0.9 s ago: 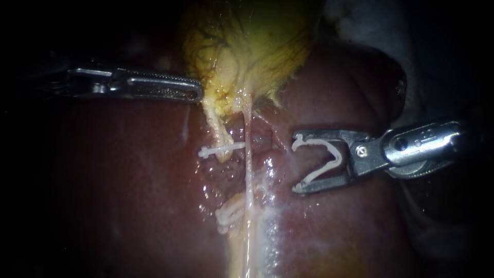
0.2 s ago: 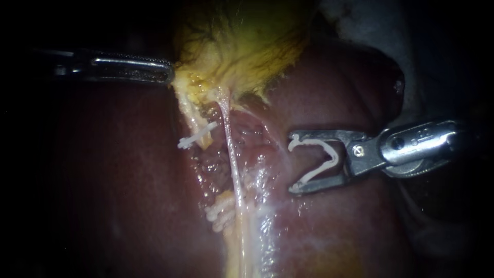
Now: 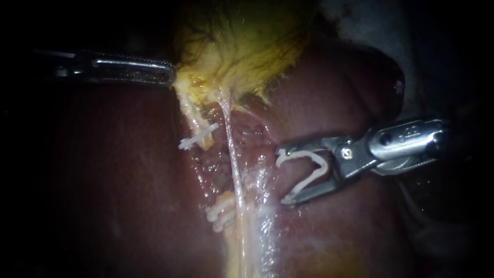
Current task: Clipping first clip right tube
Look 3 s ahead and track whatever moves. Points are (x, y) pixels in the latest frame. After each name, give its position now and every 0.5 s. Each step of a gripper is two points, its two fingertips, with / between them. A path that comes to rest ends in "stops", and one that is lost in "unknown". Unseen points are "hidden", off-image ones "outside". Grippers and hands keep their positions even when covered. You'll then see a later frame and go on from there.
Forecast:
white V-shaped surgical clip: (303, 173) (279, 179) (254, 183) (239, 192) (232, 205) (230, 208) (229, 208)
thin pink tube: (235, 171) (235, 171) (235, 171) (234, 173) (232, 180) stops
right gripper: (277, 151)/(282, 202) (256, 162)/(259, 207) (233, 170)/(235, 211) (216, 182)/(221, 222) (207, 197)/(219, 237) (205, 207)/(214, 230) (205, 211)/(209, 223)

